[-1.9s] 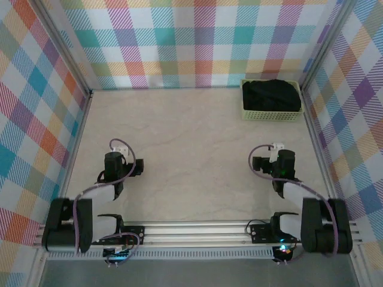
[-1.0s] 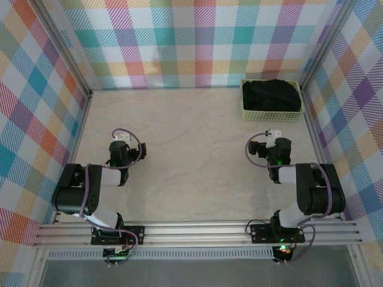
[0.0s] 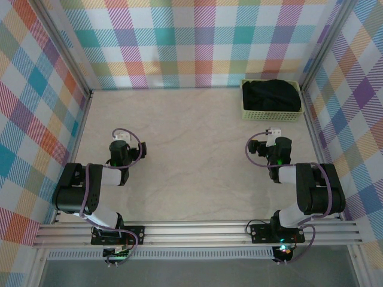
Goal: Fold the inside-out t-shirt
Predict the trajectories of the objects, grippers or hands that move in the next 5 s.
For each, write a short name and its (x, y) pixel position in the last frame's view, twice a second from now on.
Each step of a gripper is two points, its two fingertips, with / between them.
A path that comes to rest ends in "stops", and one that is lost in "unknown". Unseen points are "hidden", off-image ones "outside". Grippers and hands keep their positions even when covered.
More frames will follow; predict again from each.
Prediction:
black t-shirt: (271, 96) (271, 96) (271, 96) (271, 96) (271, 96) (270, 96) (270, 93) (271, 80) (247, 71) (224, 89) (212, 120)
robot's left gripper: (121, 144)/(141, 143) (118, 128)/(141, 127) (110, 136)/(129, 123) (127, 139)/(146, 131) (141, 138)/(160, 134) (140, 138)/(160, 135) (138, 137)/(158, 133) (138, 135)/(157, 131) (134, 139)/(153, 133) (127, 149)/(146, 141) (150, 157)/(170, 153)
robot's right gripper: (252, 139)/(272, 138) (252, 130)/(273, 128) (257, 114)/(276, 121) (247, 88)/(267, 95) (260, 91)/(278, 97) (263, 99)/(276, 104) (270, 95)/(271, 96) (277, 65)/(278, 66) (257, 48)/(259, 49) (196, 134)/(204, 130) (209, 162)/(226, 157)

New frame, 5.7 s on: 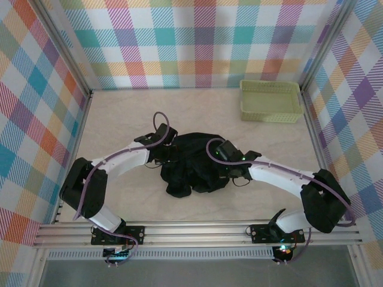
black t-shirt: (194, 163) (183, 146) (178, 158) (180, 166) (179, 169) (179, 168) (178, 146) (181, 137) (185, 169) (184, 168) (184, 162)
robot's left gripper: (173, 157)/(174, 157) (130, 114)/(130, 114) (142, 148)/(143, 148) (156, 170)/(171, 171) (171, 131)/(193, 131) (184, 143)/(192, 144) (160, 106)/(161, 106) (168, 162)/(169, 162) (145, 156)/(165, 150) (160, 162)/(169, 160) (158, 120)/(158, 120)
robot's right gripper: (225, 170)/(226, 170) (239, 119)/(239, 119) (229, 148)/(230, 148) (233, 173)/(246, 174) (228, 168)/(242, 170) (230, 171)/(234, 171) (227, 118)/(228, 118) (231, 152)/(232, 152) (229, 165)/(243, 164) (228, 168)/(238, 168) (237, 137)/(237, 137)

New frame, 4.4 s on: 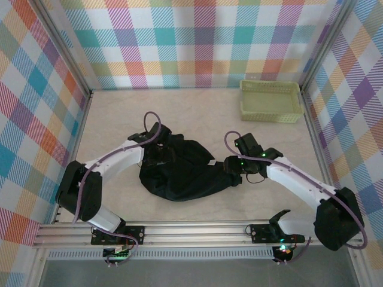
black t-shirt: (185, 169) (183, 164) (190, 154) (192, 167) (192, 169) (192, 168) (192, 168) (192, 167) (190, 148) (187, 133) (182, 141)
robot's left gripper: (158, 162)/(171, 159) (162, 136)/(163, 136) (133, 122)/(134, 122) (139, 175)/(149, 172) (135, 165)/(153, 159) (147, 169)/(155, 166) (147, 165)/(147, 165) (142, 174)/(152, 171) (144, 158)/(145, 157) (94, 105)/(94, 104) (72, 93)/(73, 93)
robot's right gripper: (228, 166)/(241, 166) (234, 153)/(235, 153) (241, 129)/(242, 129) (231, 183)/(243, 182) (238, 172)/(251, 174) (236, 179)/(239, 180) (240, 169)/(240, 169) (241, 164)/(241, 164) (246, 145)/(247, 145) (271, 88)/(272, 88) (283, 78)/(284, 77)

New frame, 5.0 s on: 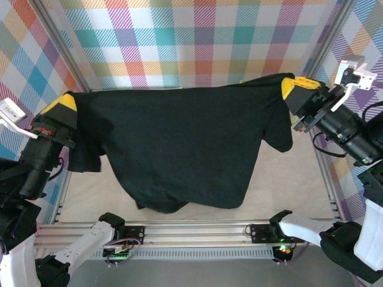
black t-shirt: (182, 141) (192, 155) (191, 156) (191, 156) (191, 156) (191, 156) (191, 156) (191, 153) (191, 150) stops
robot's left gripper: (73, 93)/(73, 93) (137, 77)/(137, 77) (139, 86)/(152, 82) (127, 119)/(143, 112) (138, 172)/(156, 168) (139, 183)/(156, 178) (138, 182)/(155, 177) (147, 180)/(167, 179) (175, 178)/(194, 190) (183, 170)/(186, 171) (184, 149)/(185, 149)
robot's right gripper: (283, 78)/(283, 78) (232, 67)/(232, 67) (216, 78)/(229, 76) (223, 106)/(239, 104) (222, 186)/(236, 184) (208, 207)/(220, 202) (200, 209)/(208, 205) (205, 193)/(205, 193) (202, 179)/(202, 178) (204, 176)/(205, 176) (196, 195)/(204, 188)

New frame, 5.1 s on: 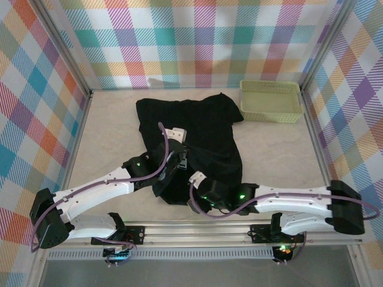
black t-shirt: (191, 148) (191, 147) (191, 145) (192, 142) (192, 135) (191, 133) (188, 134) (181, 143) (184, 159) (186, 165) (182, 168)
robot's left gripper: (184, 147)/(185, 147) (185, 148)/(185, 148) (184, 139)/(185, 140) (186, 131)/(186, 132) (190, 116)/(191, 116) (195, 107)/(195, 107) (179, 97)/(180, 97) (149, 89)/(150, 88) (138, 124)/(139, 123) (145, 143)/(146, 143) (135, 153)/(143, 151)
robot's right gripper: (191, 200)/(199, 192) (184, 196)/(192, 189) (184, 168)/(194, 161) (181, 139)/(196, 135) (176, 126)/(195, 124) (176, 128)/(195, 128) (184, 132)/(189, 132) (182, 148)/(183, 148) (194, 144)/(194, 144) (183, 145)/(184, 145) (197, 142)/(198, 142)

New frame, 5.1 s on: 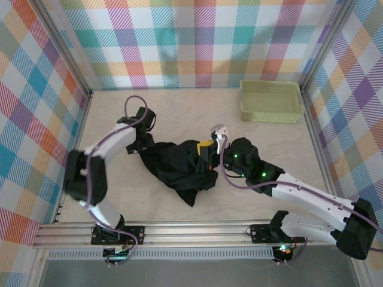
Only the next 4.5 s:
black t-shirt: (181, 168) (183, 169) (183, 168) (185, 165) (186, 162) (187, 162) (188, 163) (183, 162) (178, 161) (174, 160)
robot's left gripper: (134, 149)/(148, 146) (174, 150)/(192, 150) (169, 144)/(170, 143) (122, 107)/(123, 107) (140, 151)/(143, 150) (156, 151)/(172, 150) (169, 164)/(182, 164) (172, 155)/(173, 155) (137, 102)/(138, 102) (158, 138)/(158, 138)
robot's right gripper: (198, 145)/(198, 145) (201, 157)/(201, 156) (224, 154)/(224, 154) (235, 128)/(236, 127) (236, 163)/(243, 164) (213, 164)/(226, 161) (205, 159)/(215, 156) (214, 141)/(215, 141) (252, 110)/(252, 110) (197, 161)/(206, 157)

